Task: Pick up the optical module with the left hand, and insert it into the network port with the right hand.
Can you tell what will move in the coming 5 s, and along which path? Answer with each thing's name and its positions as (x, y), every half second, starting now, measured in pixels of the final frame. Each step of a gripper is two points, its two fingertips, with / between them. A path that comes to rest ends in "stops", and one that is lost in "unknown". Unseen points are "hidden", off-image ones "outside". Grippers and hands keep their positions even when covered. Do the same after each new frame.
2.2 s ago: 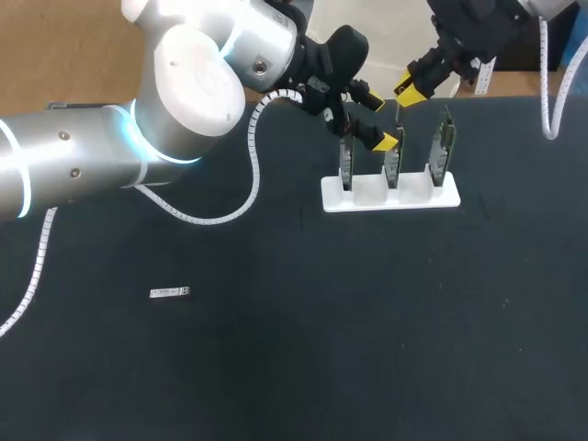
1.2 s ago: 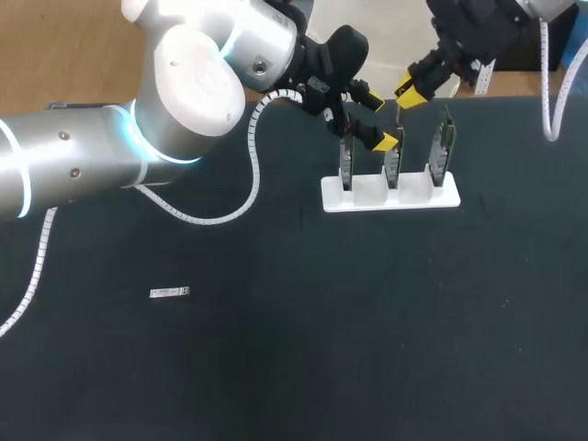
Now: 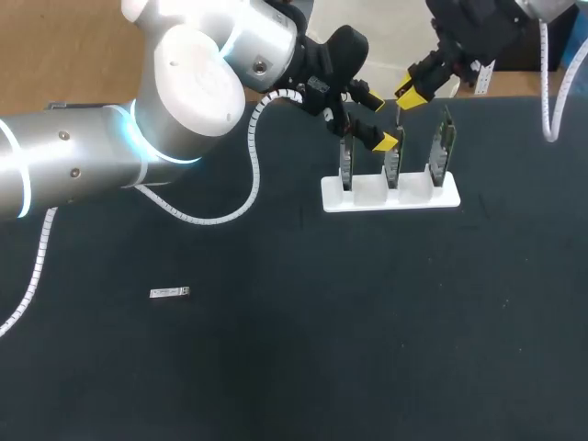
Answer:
silver optical module: (401, 109) (400, 110) (399, 111) (399, 113) (399, 113) (399, 113) (399, 113) (399, 114) (399, 115) (399, 119) (398, 124)
robot's right gripper: (400, 103)/(399, 97) (400, 104)/(398, 98) (400, 107)/(398, 101) (403, 112)/(397, 96) (420, 114)/(403, 80) (414, 92)/(405, 74) (401, 84)/(401, 83) (399, 89)/(399, 88) (396, 95)/(396, 95) (398, 104)/(398, 103) (398, 112)/(398, 112)

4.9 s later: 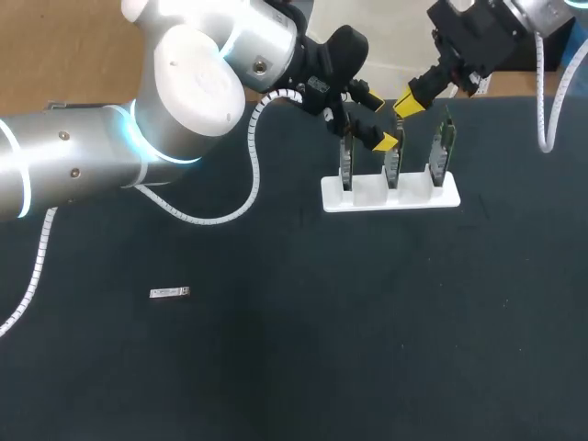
robot's right gripper: (398, 111)/(398, 110) (396, 109)/(396, 108) (395, 107)/(395, 107) (396, 112)/(396, 112) (396, 115)/(396, 115) (394, 119)/(394, 118) (398, 97)/(398, 97) (445, 96)/(445, 96) (474, 103)/(474, 103) stops

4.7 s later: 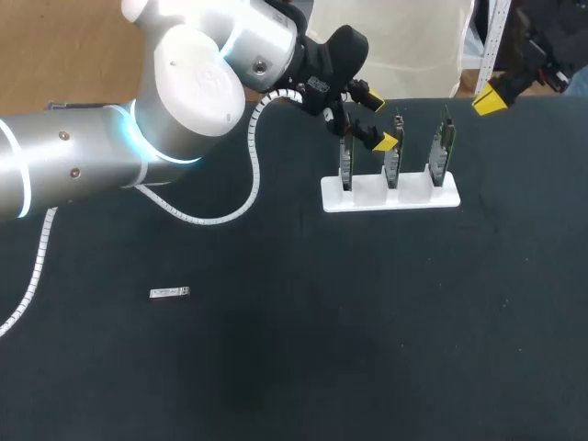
robot's left gripper: (380, 107)/(392, 143) (380, 107)/(392, 143) (380, 107)/(392, 143) (380, 105)/(392, 141) (375, 50)/(385, 94) (293, 52)/(304, 105) (208, 121)/(221, 177) (143, 190)/(150, 250) (146, 227)/(150, 283) (151, 257)/(153, 312) (153, 273)/(156, 326)
robot's right gripper: (476, 109)/(475, 109) (474, 107)/(473, 107) (477, 112)/(470, 103) (484, 121)/(463, 94) stops

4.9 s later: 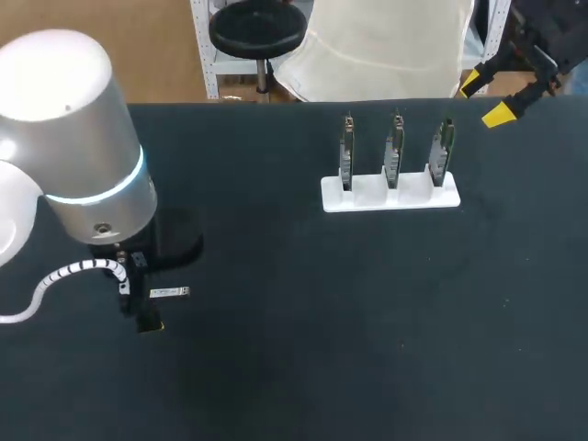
silver optical module: (170, 292) (170, 292) (170, 292) (170, 292) (170, 292) (170, 292) (172, 295) (181, 282) (195, 188) (245, 90) (325, 52)
robot's left gripper: (152, 271)/(156, 325) (152, 274)/(156, 326) (153, 271)/(157, 319) (154, 274)/(156, 321) (156, 277)/(157, 324) (153, 283)/(154, 330) (154, 294)/(155, 315) (160, 295)/(161, 302) (178, 203)/(181, 209) (225, 99)/(229, 105) (323, 57)/(326, 64)

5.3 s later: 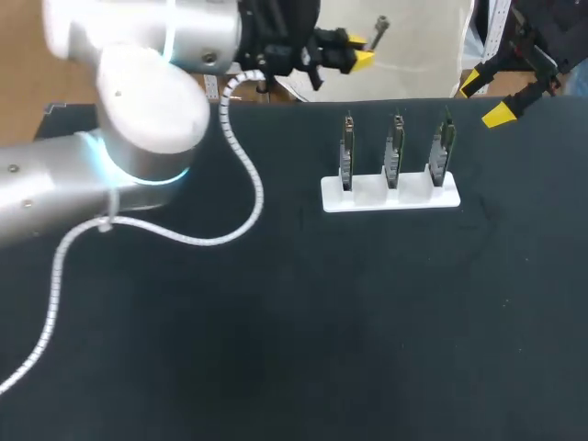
silver optical module: (377, 38) (423, 41) (447, 53) (456, 68) (459, 76) stops
robot's left gripper: (365, 50)/(368, 56) (416, 57)/(418, 62) (445, 68)/(447, 73) (450, 80)/(452, 85) (454, 92)/(456, 96) stops
robot's right gripper: (484, 121)/(463, 94) (484, 121)/(463, 94) (484, 121)/(463, 94) (484, 121)/(463, 94) (484, 121)/(463, 94) (484, 121)/(463, 94) (484, 121)/(463, 94) (484, 121)/(463, 94) (484, 121)/(463, 94) (484, 121)/(463, 94) (490, 96)/(471, 67)

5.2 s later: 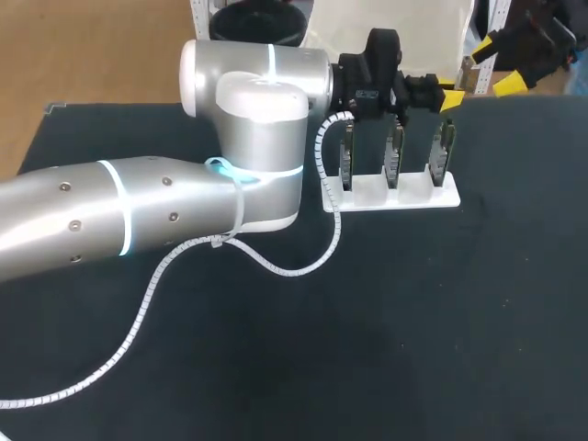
robot's left gripper: (457, 91)/(459, 96) (457, 91)/(459, 96) (457, 91)/(459, 96) (457, 91)/(459, 96) (457, 91)/(459, 96) (457, 91)/(459, 96) (456, 91)/(459, 96) (449, 79)/(463, 110) (441, 79)/(456, 117) (437, 92)/(451, 127) (437, 102)/(450, 138)
robot's right gripper: (493, 89)/(473, 60) (485, 76)/(462, 46) (473, 77)/(451, 48) (468, 81)/(447, 51) (468, 81)/(450, 50) (464, 71)/(458, 61) (463, 70)/(460, 65) stops

